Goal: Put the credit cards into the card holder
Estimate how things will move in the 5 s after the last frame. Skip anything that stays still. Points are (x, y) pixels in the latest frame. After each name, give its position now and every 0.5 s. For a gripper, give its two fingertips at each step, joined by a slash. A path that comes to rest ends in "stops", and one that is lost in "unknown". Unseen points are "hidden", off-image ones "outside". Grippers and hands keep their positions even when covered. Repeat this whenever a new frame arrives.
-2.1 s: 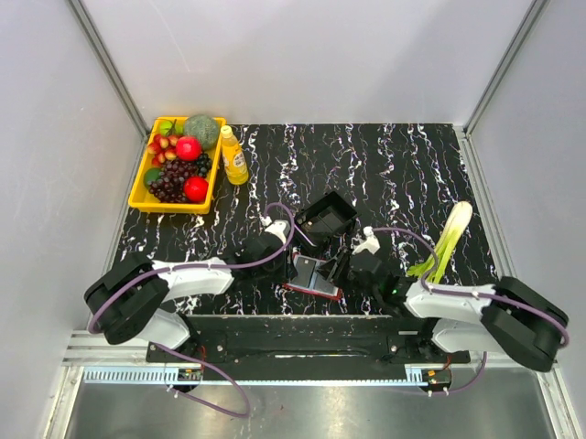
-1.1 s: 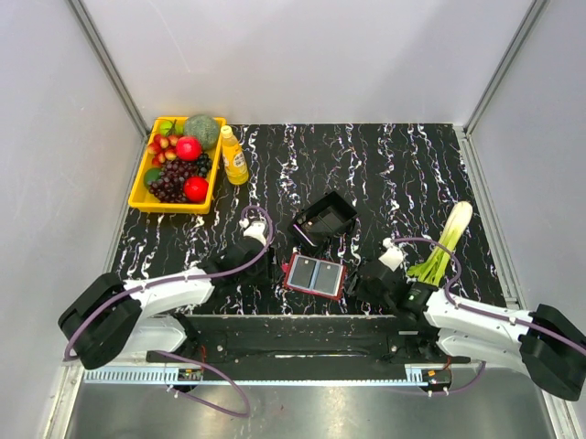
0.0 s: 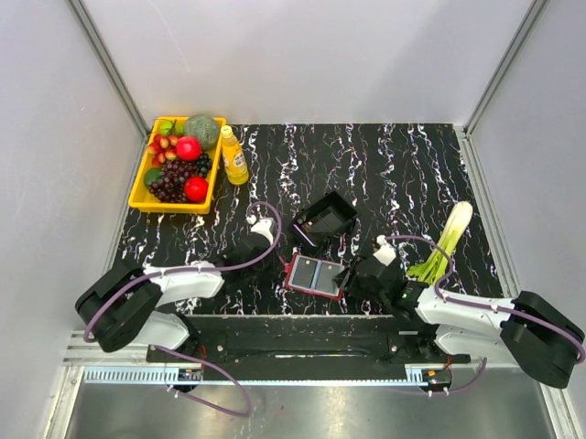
red card holder: (314, 276) (311, 274) (312, 276) (313, 276) (313, 276) (318, 275) (319, 274) (316, 285) (313, 292) stops
left gripper: (282, 272)/(283, 262) (277, 272)/(278, 259) (302, 275)/(304, 263) (311, 285)/(313, 271) (298, 279)/(300, 267) (309, 279)/(311, 268) (316, 278)/(316, 272) (307, 287)/(307, 282) (302, 294)/(302, 290) stops
right gripper: (340, 288)/(333, 279) (328, 284)/(321, 275) (336, 276)/(329, 265) (349, 280)/(345, 268) (344, 284)/(339, 274) (340, 279)/(335, 269) (336, 274)/(331, 262) (345, 278)/(339, 265) (344, 290)/(335, 280) (340, 303)/(331, 295) (334, 317)/(325, 312)

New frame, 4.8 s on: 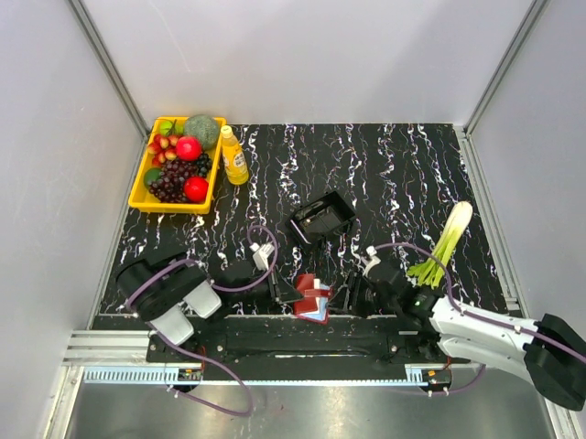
red card holder: (312, 297) (316, 293) (317, 291) (316, 288) (314, 283) hidden hidden hidden hidden (289, 291) (289, 291)
left gripper: (302, 299)/(302, 295) (308, 297)/(308, 293) (311, 297)/(311, 292) (311, 296)/(311, 291) (310, 296)/(309, 290) (287, 289)/(290, 281) (257, 282)/(262, 273) (247, 285)/(250, 276) (250, 289)/(254, 281) (256, 297)/(261, 288) (266, 301)/(271, 293)
right gripper: (338, 312)/(328, 305) (329, 318)/(319, 314) (326, 312)/(317, 307) (327, 306)/(317, 300) (328, 301)/(318, 293) (306, 291)/(297, 283) (272, 289)/(267, 280) (266, 298)/(261, 287) (287, 297)/(281, 285) (298, 291)/(291, 279) (294, 294)/(288, 284)

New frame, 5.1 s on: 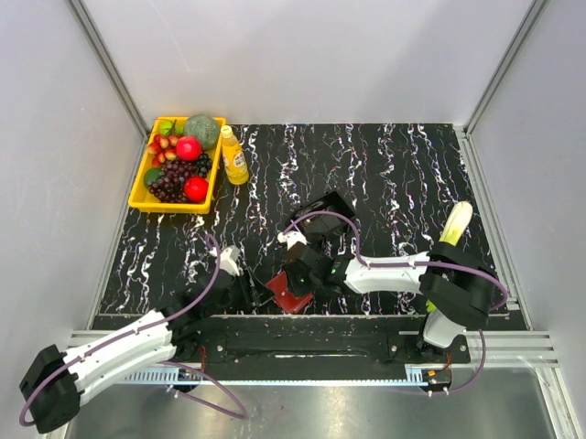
left gripper: (268, 302)/(274, 294) (271, 302)/(276, 294) (273, 302)/(278, 294) (270, 300)/(274, 292) (274, 302)/(279, 295) (278, 302)/(283, 296) (280, 301)/(284, 294) (275, 303)/(280, 296) (273, 297)/(281, 291) (263, 291)/(272, 283) (261, 301)/(268, 294)
right gripper: (293, 295)/(287, 285) (294, 295)/(287, 286) (297, 295)/(290, 287) (309, 290)/(303, 279) (309, 296)/(303, 282) (307, 299)/(301, 287) (306, 298)/(299, 289) (306, 298)/(299, 290) (303, 302)/(295, 294) (299, 304)/(292, 296) (298, 304)/(292, 295)

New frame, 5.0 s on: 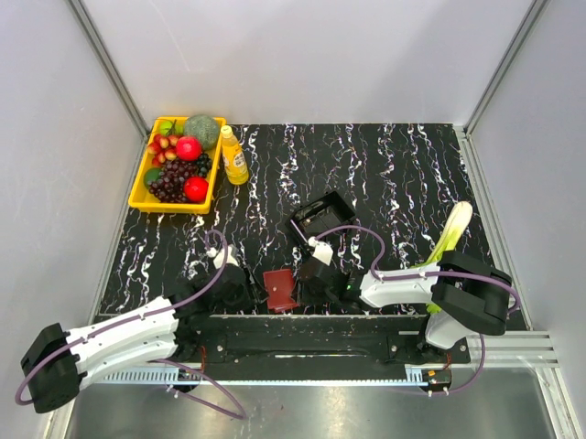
left gripper: (261, 302)/(268, 294) (265, 295)/(272, 287) (261, 296)/(268, 289) (258, 295)/(265, 288) (265, 293)/(272, 285) (273, 287)/(280, 280) (256, 289)/(262, 282) (245, 294)/(251, 286) (244, 302)/(250, 294) (248, 303)/(254, 294) (256, 302)/(262, 294)
right gripper: (298, 304)/(292, 294) (296, 303)/(290, 294) (296, 303)/(290, 294) (296, 303)/(290, 294) (295, 303)/(289, 294) (290, 304)/(285, 295) (288, 295)/(281, 286) (283, 289)/(275, 280) (273, 288)/(268, 279) stops

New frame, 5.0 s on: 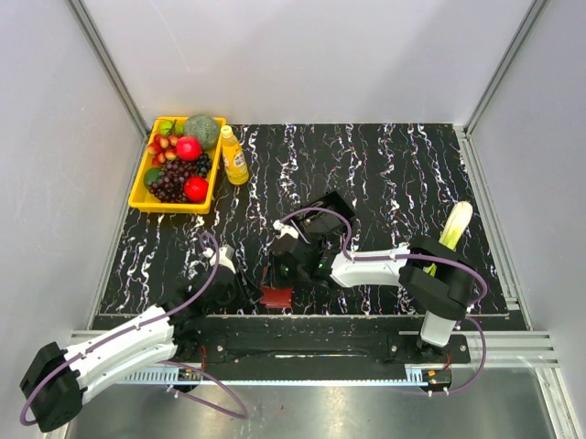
left gripper: (256, 302)/(263, 294) (260, 303)/(266, 295) (261, 303)/(266, 295) (262, 303)/(267, 296) (262, 303)/(266, 296) (261, 303)/(266, 296) (259, 303)/(264, 296) (264, 298)/(269, 291) (268, 294)/(274, 286) stops
right gripper: (273, 287)/(266, 281) (274, 287)/(267, 281) (278, 286)/(272, 281) (283, 289)/(277, 283) stops

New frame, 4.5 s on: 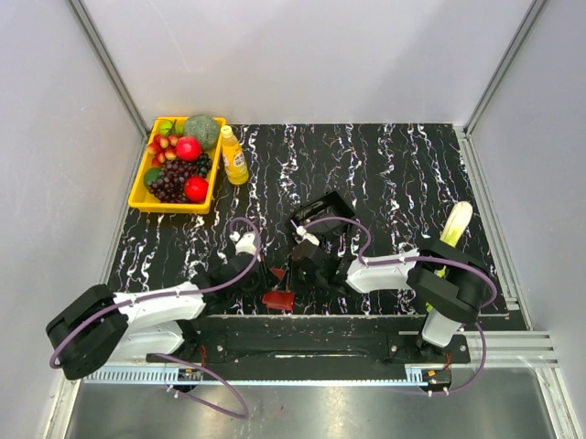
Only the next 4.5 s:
red card holder: (280, 289) (281, 288) (283, 287) (286, 286) (295, 282) (299, 281) (299, 281) (299, 281) (301, 279) (308, 276)
left gripper: (273, 289)/(279, 281) (270, 291)/(276, 283) (270, 290)/(276, 283) (274, 289)/(280, 281) (283, 288)/(290, 278) (287, 287)/(294, 277) (288, 286)/(295, 277) (290, 286)/(295, 276) (285, 278)/(287, 262) (263, 256)/(260, 224)
right gripper: (287, 292)/(279, 286) (287, 291)/(279, 286) (288, 289)/(281, 284) (292, 288)/(285, 282) (301, 285)/(295, 279) (305, 283)/(299, 278) (303, 282)/(298, 276) (302, 279)/(297, 273) (319, 270)/(314, 260) (363, 245)/(360, 227)

